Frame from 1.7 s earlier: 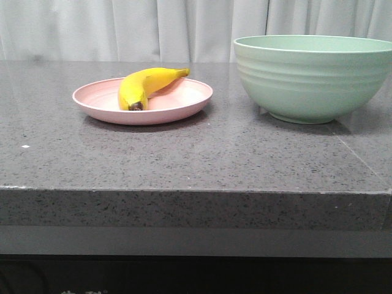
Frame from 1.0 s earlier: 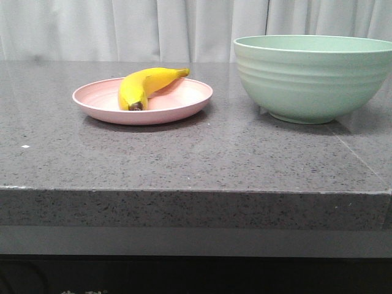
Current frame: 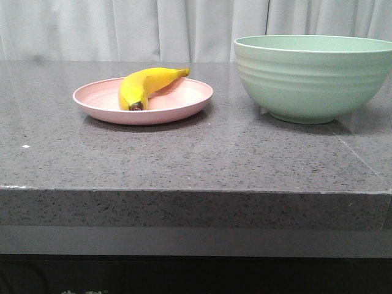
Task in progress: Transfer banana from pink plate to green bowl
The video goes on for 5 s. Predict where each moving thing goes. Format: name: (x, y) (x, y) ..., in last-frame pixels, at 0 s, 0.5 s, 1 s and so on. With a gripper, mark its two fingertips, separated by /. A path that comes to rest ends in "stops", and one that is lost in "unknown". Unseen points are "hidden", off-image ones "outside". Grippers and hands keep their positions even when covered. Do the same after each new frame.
yellow banana: (146, 83) (146, 83) (146, 83) (146, 83) (146, 83) (146, 83) (146, 83) (148, 84) (148, 63) (134, 6) hidden
robot's left gripper: outside outside outside outside (80, 39)/(121, 36) (110, 87)/(148, 88) (114, 97)/(147, 99) (116, 99)/(143, 101) (116, 83)/(139, 83) outside outside

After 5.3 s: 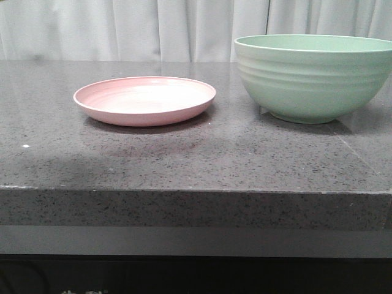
yellow banana: hidden (16, 5) (16, 5) (16, 5) (16, 5) (16, 6) (17, 6) (77, 16) (179, 13) (274, 8) (312, 27)
robot's right gripper: outside outside outside outside outside outside outside outside outside outside outside/(339, 2)

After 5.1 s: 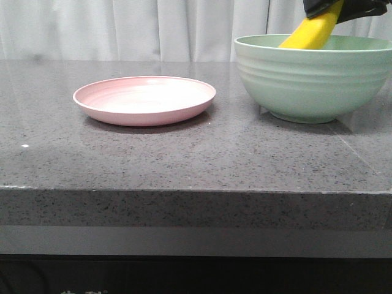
yellow banana: (316, 32) (325, 43) (326, 43) (328, 44) stops
robot's right gripper: outside/(338, 8) outside/(352, 5) outside outside outside outside stops

